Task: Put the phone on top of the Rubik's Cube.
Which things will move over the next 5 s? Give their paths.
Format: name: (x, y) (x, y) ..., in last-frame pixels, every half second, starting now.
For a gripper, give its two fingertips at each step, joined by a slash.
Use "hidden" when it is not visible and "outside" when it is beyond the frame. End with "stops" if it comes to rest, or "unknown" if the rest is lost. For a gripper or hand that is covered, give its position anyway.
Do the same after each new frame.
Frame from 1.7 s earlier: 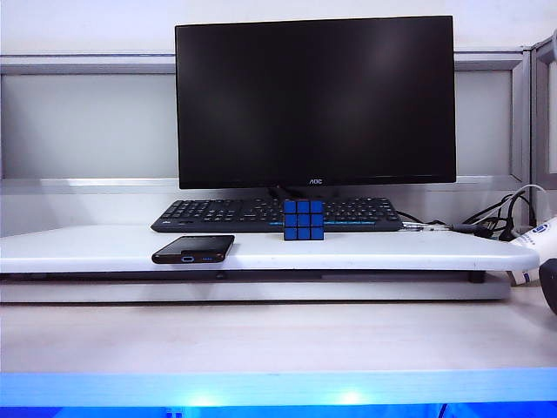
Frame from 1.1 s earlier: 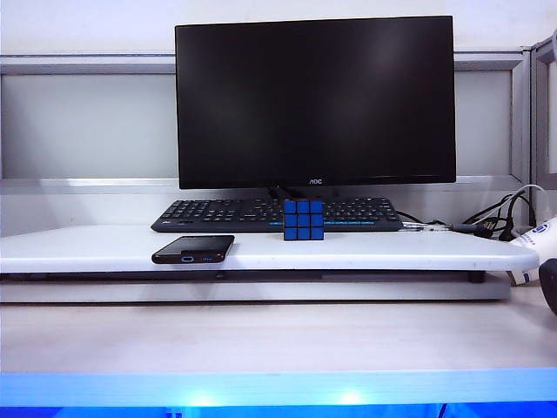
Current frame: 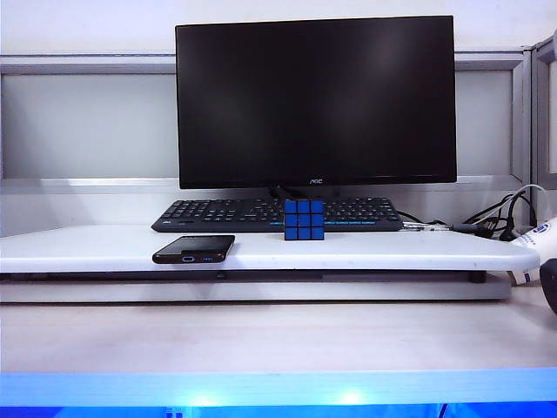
black smartphone: (194, 248) (194, 248) (194, 248) (194, 248) (194, 248) (194, 248) (194, 248) (190, 245) (187, 243) (186, 229) (198, 189)
robot's right gripper: outside outside (398, 5)/(431, 82) (302, 95)/(336, 179) (268, 156)/(294, 235) (214, 189)/(240, 265) (193, 219)/(217, 288) (194, 242)/(200, 258) (196, 244)/(198, 250) (196, 230)/(197, 236) (200, 183)/(202, 188)

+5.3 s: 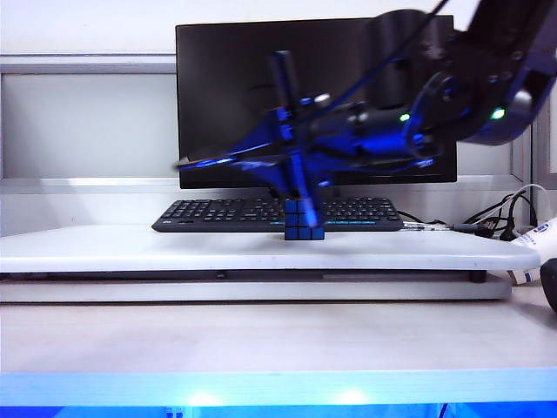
black smartphone: (211, 159) (268, 165) (309, 177) (307, 165) (306, 185) (307, 190) (310, 186) (310, 188) (310, 188) (313, 190) (315, 194)
Rubik's Cube: (304, 219) (304, 219) (304, 219) (304, 219) (305, 219) (310, 219) (313, 219) stops
robot's right gripper: (225, 153)/(227, 159) (277, 156)/(278, 161) (318, 169)/(320, 173) (311, 153)/(313, 157) (311, 186)/(313, 190) (317, 187)/(319, 191) (318, 178)/(319, 182) (321, 188)/(322, 192) (321, 178)/(325, 190) (328, 177)/(333, 191) (324, 166)/(338, 208)

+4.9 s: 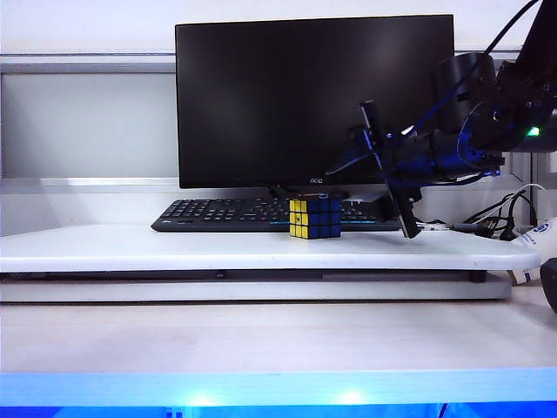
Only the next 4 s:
robot's right gripper: (326, 173)/(335, 201) (334, 165)/(349, 210) (387, 156)/(401, 201) (397, 106)/(417, 143) (465, 78)/(485, 92) (549, 35)/(550, 36) outside outside outside

